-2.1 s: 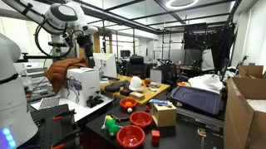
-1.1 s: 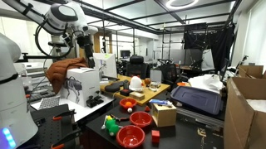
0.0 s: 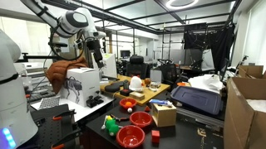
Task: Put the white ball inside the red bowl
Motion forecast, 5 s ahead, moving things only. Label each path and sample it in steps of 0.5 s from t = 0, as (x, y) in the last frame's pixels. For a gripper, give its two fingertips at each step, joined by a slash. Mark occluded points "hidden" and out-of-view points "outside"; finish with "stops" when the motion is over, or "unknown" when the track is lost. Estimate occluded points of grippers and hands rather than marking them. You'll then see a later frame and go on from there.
gripper: (103, 67)/(100, 68) (109, 71)/(105, 71) (117, 79)/(111, 79) (120, 85)/(112, 84) (119, 90)/(110, 90) (128, 93)/(119, 94) (137, 102)/(128, 103) (138, 103)/(128, 104) (134, 103)/(124, 102) (129, 105)/(120, 103) (130, 107)/(121, 105)

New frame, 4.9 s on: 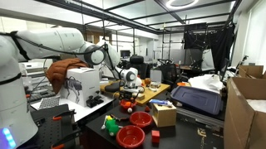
white ball: (130, 110) (130, 110) (131, 110) (132, 110) (132, 110) (132, 110) (133, 108) (137, 102) (133, 97) (125, 94) (123, 94)
gripper: (130, 107)/(121, 105) (131, 107)/(122, 106) (133, 107)/(124, 107) (134, 106)/(125, 107) (136, 107)/(127, 109) (135, 109)/(129, 111) (135, 108)/(131, 109) (140, 102)/(136, 104) (137, 97)/(133, 98) (127, 94)/(124, 95) (122, 95)/(118, 95)

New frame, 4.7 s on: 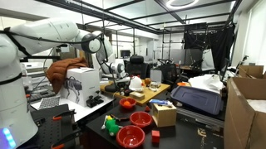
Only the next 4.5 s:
white ball: (122, 94) (124, 94) (126, 94) (128, 99) (129, 102) stops
gripper: (125, 94)/(121, 95) (121, 95)/(117, 96) (126, 95)/(122, 96) (130, 95)/(126, 96) (132, 94)/(124, 96) (136, 89)/(128, 92) (139, 87)/(130, 90) (135, 90)/(125, 91) (122, 90)/(113, 89) (111, 83)/(106, 80)

